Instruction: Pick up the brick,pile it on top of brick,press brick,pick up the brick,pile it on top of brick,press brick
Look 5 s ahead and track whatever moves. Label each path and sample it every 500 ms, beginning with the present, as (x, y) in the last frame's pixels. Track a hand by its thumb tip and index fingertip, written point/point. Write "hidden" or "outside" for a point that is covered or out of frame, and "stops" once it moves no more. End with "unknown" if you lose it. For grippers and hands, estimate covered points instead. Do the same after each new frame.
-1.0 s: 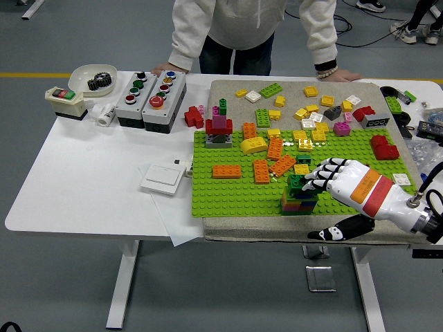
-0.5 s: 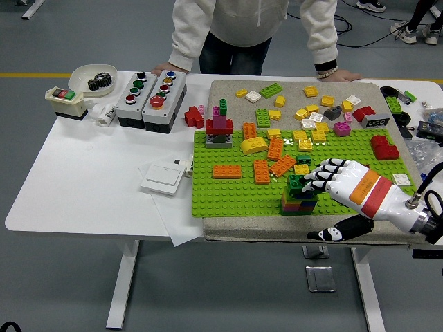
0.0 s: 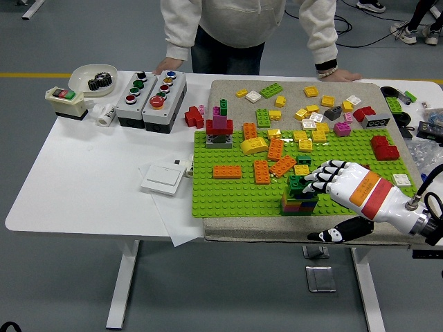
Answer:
white five-fingered robot hand: (307, 237)/(302, 192) (307, 239)/(303, 193) (308, 237)/(304, 192) (310, 222)/(305, 179) (336, 154)/(340, 123) (363, 108)/(374, 85) (375, 97)/(382, 84) (377, 98)/(381, 90) (374, 104)/(380, 98) stops
human hand on the left: (174, 73)/(155, 75) (140, 11)/(136, 12) outside outside outside outside outside outside outside outside outside
human hand on the right: (320, 80)/(350, 81) (273, 48)/(284, 54) (103, 54)/(110, 56) outside outside outside outside outside outside outside outside

